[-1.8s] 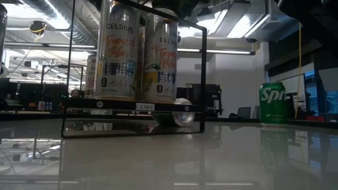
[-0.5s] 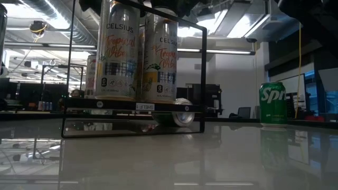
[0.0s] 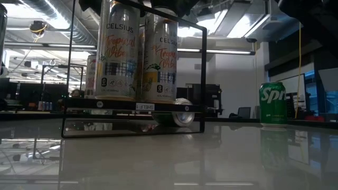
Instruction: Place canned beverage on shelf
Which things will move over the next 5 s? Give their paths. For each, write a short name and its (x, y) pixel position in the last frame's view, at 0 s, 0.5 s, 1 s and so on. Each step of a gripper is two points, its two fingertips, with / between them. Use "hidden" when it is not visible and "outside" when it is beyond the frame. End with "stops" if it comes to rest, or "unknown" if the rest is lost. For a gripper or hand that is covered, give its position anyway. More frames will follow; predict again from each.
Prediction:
robot's left gripper: (148, 52)/(149, 46) (148, 52)/(149, 46) (146, 48)/(147, 42) (129, 24)/(130, 16) (120, 46)/(121, 40) (121, 62)/(123, 58) (125, 75)/(128, 72) (124, 81)/(128, 79) stops
robot's right gripper: (150, 29)/(153, 40) (150, 30)/(153, 41) (153, 28)/(159, 45) (168, 11)/(168, 29) (156, 3)/(155, 21) (149, 7)/(149, 25) (146, 1)/(146, 21) (146, 3)/(146, 21) stops

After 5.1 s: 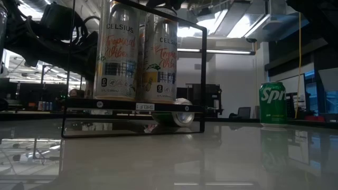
robot's left gripper: (125, 81)/(129, 77) (124, 77)/(128, 73) (123, 72)/(127, 67) (122, 58)/(125, 49) (131, 31)/(134, 18) (136, 11)/outside (137, 29)/(143, 17) (121, 42)/(133, 32) (115, 52)/(128, 43) (115, 56)/(129, 49) (115, 56)/(129, 49)
robot's right gripper: (148, 8)/(149, 25) (150, 10)/(151, 27) (150, 10)/(151, 27) (150, 10)/(151, 27) (154, 7)/(155, 25) outside/(181, 16) (200, 16)/(197, 33) (197, 21)/(194, 36) (195, 28)/(192, 42) stops

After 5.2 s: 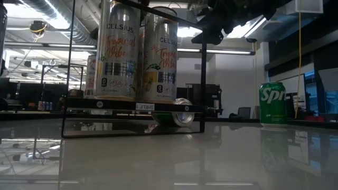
robot's left gripper: (112, 60)/(125, 54) (115, 64)/(128, 57) (115, 58)/(129, 51) (117, 56)/(130, 49) (113, 63)/(126, 58) (114, 63)/(124, 59) (116, 65)/(122, 62) (116, 68)/(120, 65) (119, 68)/(123, 66) stops

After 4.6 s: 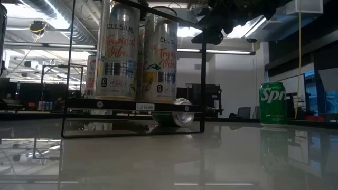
robot's left gripper: (119, 68)/(123, 66) (119, 68)/(123, 66) (119, 68)/(124, 66) (121, 64)/(126, 60) (130, 51)/(137, 45) (130, 44)/(137, 34) (94, 27)/(101, 8) outside outside outside outside

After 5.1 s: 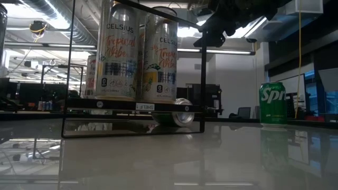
blue and silver Red Bull can: (1, 53) (1, 53) (1, 53) (1, 53) (1, 52) (1, 52) (2, 51) (4, 47) (16, 36) (49, 20) (81, 16)
robot's left gripper: outside outside outside outside (2, 39)/outside outside outside outside (23, 6)/outside outside outside

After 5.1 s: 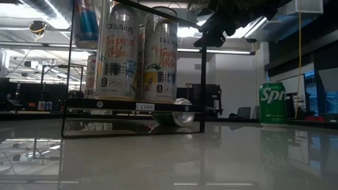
blue and silver Red Bull can: (88, 16) (95, 22) (101, 28) (93, 49) (88, 66) (93, 73) (98, 75) stops
robot's left gripper: outside (91, 16)/(90, 9) (99, 20)/(98, 15) (92, 35)/(90, 30) (91, 49)/(89, 46) (94, 63)/(95, 62) (96, 65)/(97, 63) (99, 64)/(101, 63) stops

